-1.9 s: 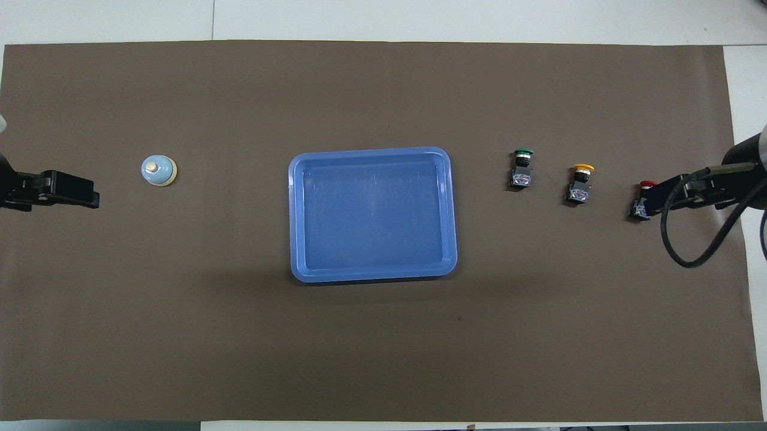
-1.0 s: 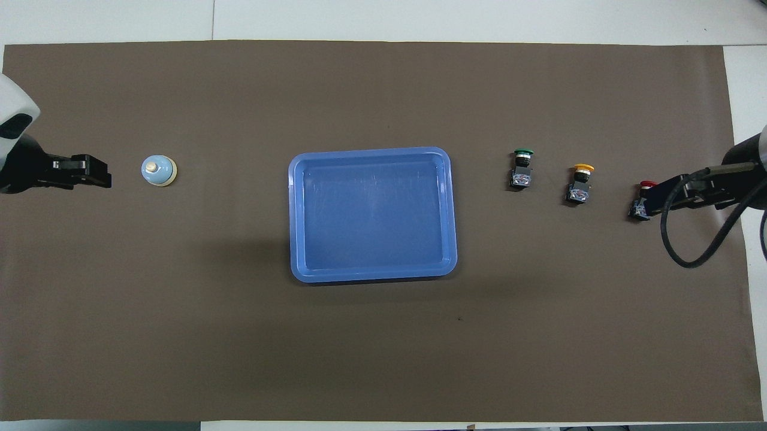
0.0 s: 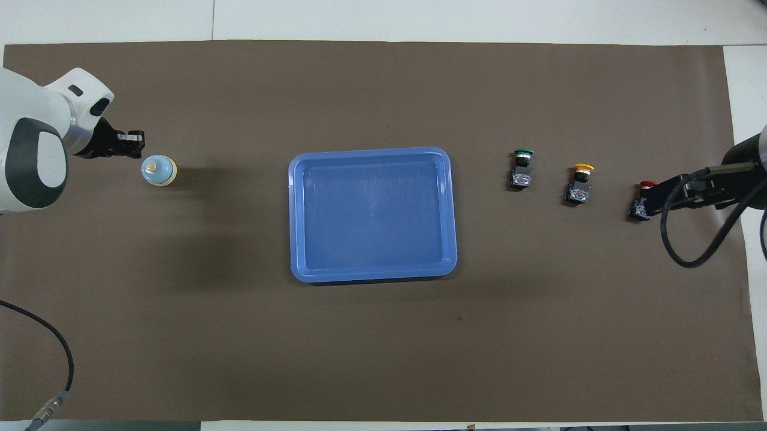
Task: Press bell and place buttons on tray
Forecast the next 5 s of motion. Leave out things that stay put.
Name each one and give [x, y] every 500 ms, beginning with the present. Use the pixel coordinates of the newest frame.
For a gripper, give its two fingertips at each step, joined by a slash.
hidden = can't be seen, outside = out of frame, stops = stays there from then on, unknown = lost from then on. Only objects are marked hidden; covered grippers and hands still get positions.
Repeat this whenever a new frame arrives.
robot's left gripper: [135, 152]/[135, 152] [143, 159]/[143, 159] [149, 164]/[149, 164] [133, 162]/[127, 162] [81, 181]/[25, 187] [76, 199]/[12, 205] [81, 206]/[17, 211] stops
robot's right gripper: [715, 202]/[650, 208] [715, 202]/[650, 208] [715, 202]/[650, 208] [715, 202]/[650, 208] [715, 202]/[650, 208] [715, 202]/[650, 208] [715, 202]/[650, 208] [716, 203]/[651, 210] [722, 204]/[656, 210] [688, 201]/[626, 202] [608, 193]/[556, 188]

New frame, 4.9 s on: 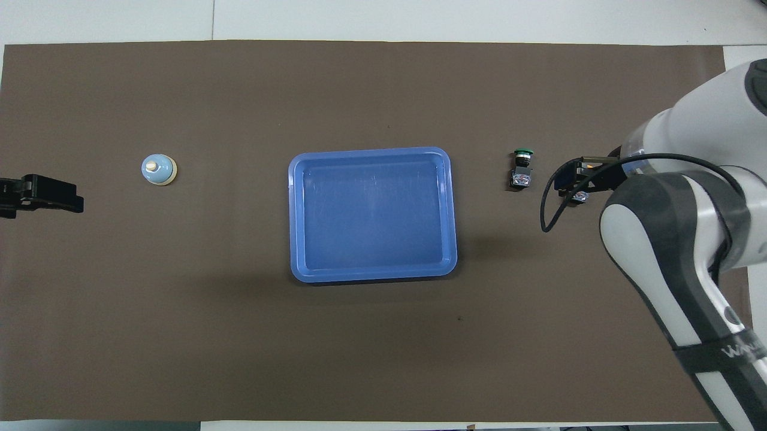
green-capped push button: [521, 169] [521, 169] [521, 169] [521, 169] [523, 167] hidden hidden hidden hidden [417, 212] [417, 212]
robot's right gripper: [617, 195]/[564, 191] [569, 192]/[524, 187] [551, 186]/[509, 182] [544, 181]/[504, 177] [531, 181]/[513, 178] [531, 170]/[512, 168] [445, 196]/[425, 193] [424, 217]/[405, 215] [425, 225]/[408, 222] [444, 222]/[403, 213] [536, 179]/[488, 166]

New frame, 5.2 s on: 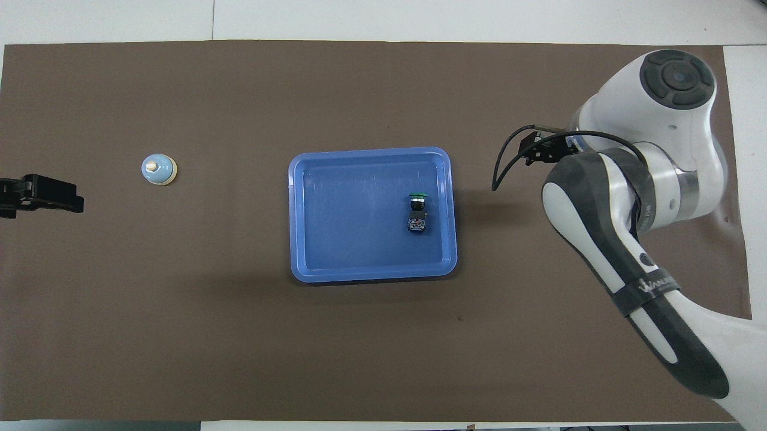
yellow-capped push button: hidden [580, 183] [580, 183] [581, 183] [580, 177] hidden hidden hidden hidden hidden [374, 233]
robot's right gripper: [580, 172]/[532, 161] [620, 188]/[576, 175] [607, 196]/[567, 183] [588, 197]/[568, 191] [582, 191]/[564, 186] [518, 187]/[497, 183] [413, 240]/[393, 236] [381, 245]/[362, 242] [380, 245]/[362, 243] [389, 245]/[360, 240] [465, 200]/[421, 183]

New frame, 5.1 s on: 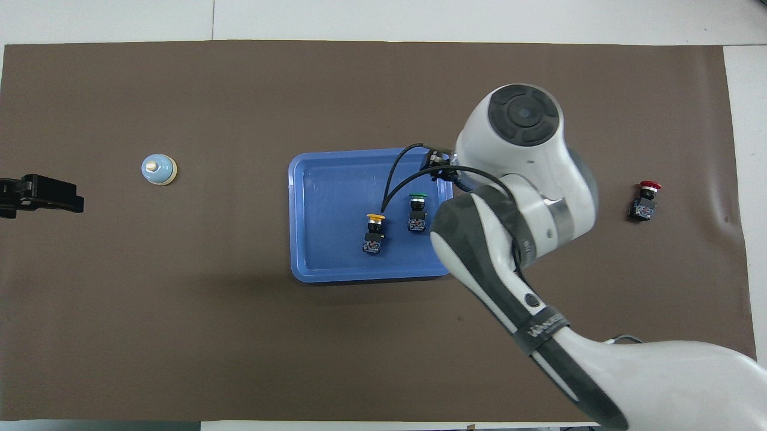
red-capped push button: [645, 200] [645, 200] [645, 200] [645, 200] [645, 200] [645, 200] [616, 186] hidden hidden hidden hidden
robot's right gripper: [487, 192]/[442, 175] [619, 166]/[571, 152] [676, 179]/[630, 165] [671, 202]/[629, 187] [667, 212]/[627, 196] [651, 212]/[633, 205] [631, 202]/[613, 197] [551, 192]/[530, 187] [424, 233]/[403, 227] [353, 249]/[333, 244] [344, 251]/[326, 247]

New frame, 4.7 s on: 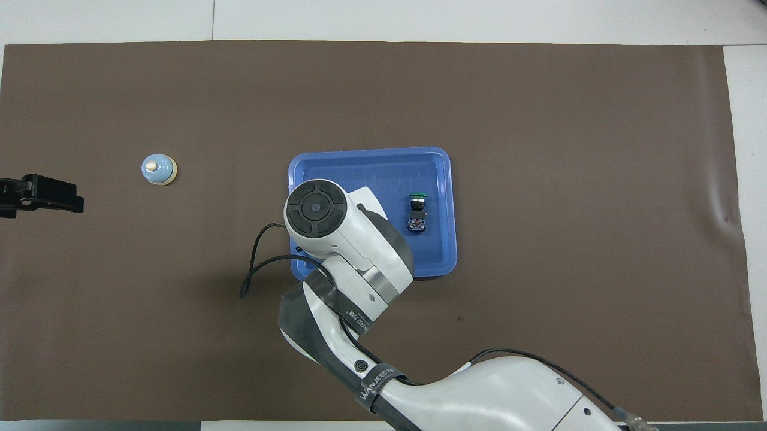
robot's right gripper: [347, 251]/[328, 246] [344, 253]/[326, 249] [345, 259]/[318, 254] [381, 228]/[339, 215] [493, 172]/[444, 162] [603, 155]/[548, 156] [699, 176]/[634, 177] [735, 203]/[665, 202] stops

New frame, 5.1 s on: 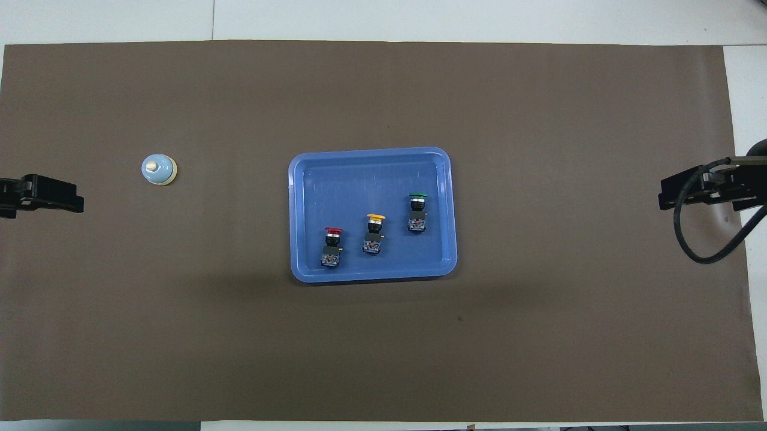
robot's left gripper: [75, 207]/[11, 213] [75, 207]/[11, 213] [99, 188]/[52, 191] [122, 164]/[122, 164] [135, 156]/[135, 156] [141, 162]/[140, 162] [146, 163]/[146, 163] [133, 161]/[131, 161] [90, 162]/[55, 166] [78, 191]/[14, 196] [90, 200]/[27, 204]

